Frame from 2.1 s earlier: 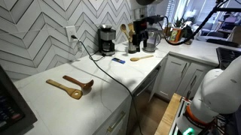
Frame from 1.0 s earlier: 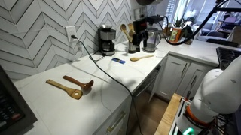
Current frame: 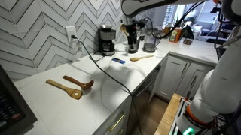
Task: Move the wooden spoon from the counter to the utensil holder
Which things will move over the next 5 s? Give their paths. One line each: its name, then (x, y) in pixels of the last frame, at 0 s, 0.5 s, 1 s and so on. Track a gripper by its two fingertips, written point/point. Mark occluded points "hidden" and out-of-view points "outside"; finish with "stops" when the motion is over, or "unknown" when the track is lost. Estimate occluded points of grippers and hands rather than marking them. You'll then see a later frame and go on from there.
gripper: (135, 44)/(133, 49) (135, 43)/(132, 48) (135, 44)/(133, 49) (137, 44)/(137, 49) (139, 46)/(140, 50) (139, 46)/(140, 50) (140, 49)/(142, 53) (141, 51)/(142, 55) (142, 53)/(143, 56) (141, 54)/(142, 58) (139, 57)/(140, 60)

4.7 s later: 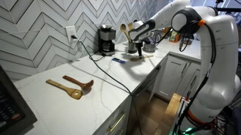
light wooden spoon: (141, 58) (142, 57) (142, 57) (146, 50) (149, 43) (144, 36) (140, 31) (137, 27) (134, 22) (132, 21) (132, 21)
gripper: (140, 55)/(141, 59) (139, 58)/(140, 59) (140, 56)/(141, 57) (143, 49)/(144, 50) (146, 43)/(147, 44) (143, 35)/(144, 36) (139, 31)/(139, 32) (135, 26)/(135, 27) (134, 21)/(133, 23) (132, 20)/(131, 21) (131, 20)/(130, 20)

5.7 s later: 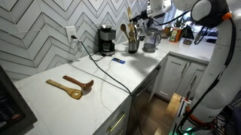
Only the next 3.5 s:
light wooden spoon: (131, 22) (132, 26) (132, 29) (131, 35) stops
gripper: (131, 21)/(129, 22) (132, 23)/(131, 24) (132, 25)/(130, 26) (134, 22)/(131, 25) (138, 18)/(135, 22) (142, 21)/(139, 23) (146, 22)/(142, 25) (144, 25)/(139, 26)

